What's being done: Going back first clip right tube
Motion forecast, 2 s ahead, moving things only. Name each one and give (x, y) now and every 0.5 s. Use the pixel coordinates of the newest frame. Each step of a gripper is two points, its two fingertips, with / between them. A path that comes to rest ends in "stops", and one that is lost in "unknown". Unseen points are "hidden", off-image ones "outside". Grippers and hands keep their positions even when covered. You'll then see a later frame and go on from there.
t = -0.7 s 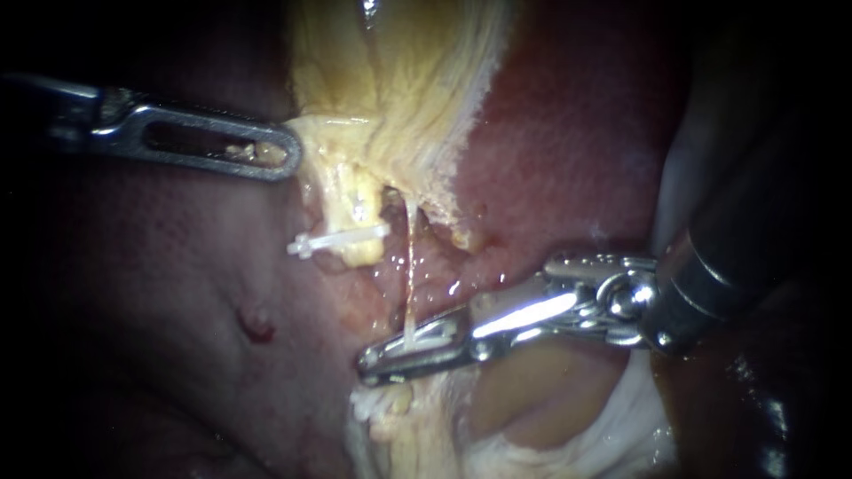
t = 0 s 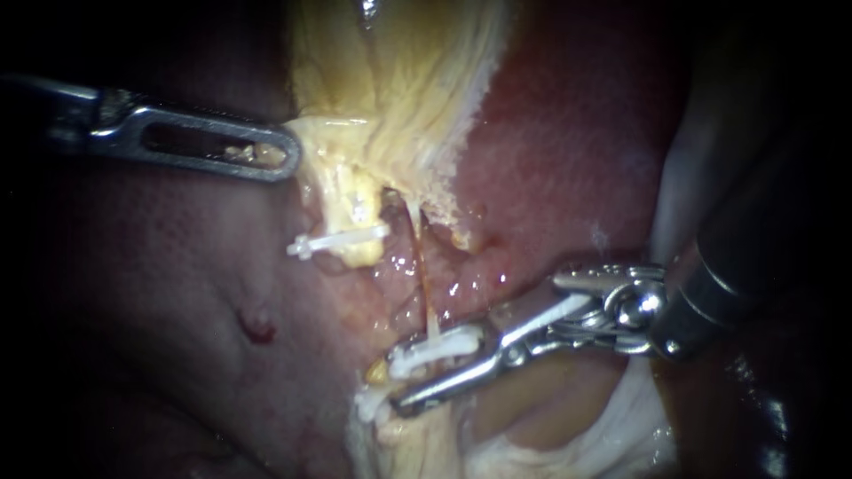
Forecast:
white surgical clip: (434, 351) (429, 331) (429, 331) (433, 333) (451, 334)
white surgical clip: (337, 241) (337, 241) (337, 241) (346, 247) (405, 274)
yellow gallbladder with duct stump: (390, 109) (390, 109) (390, 109) (397, 113) (414, 122)
thin reddish tube: (423, 282) (421, 282) (419, 282) (426, 285) (453, 290)
left gripper: (298, 156)/(296, 149) (298, 156)/(296, 149) (297, 157)/(294, 150) (307, 164)/(305, 157) (386, 197)/(382, 190)
right gripper: (391, 354)/(397, 407) (397, 295)/(397, 369) (481, 249)/(487, 331) (520, 220)/(528, 306) (520, 222)/(528, 309)

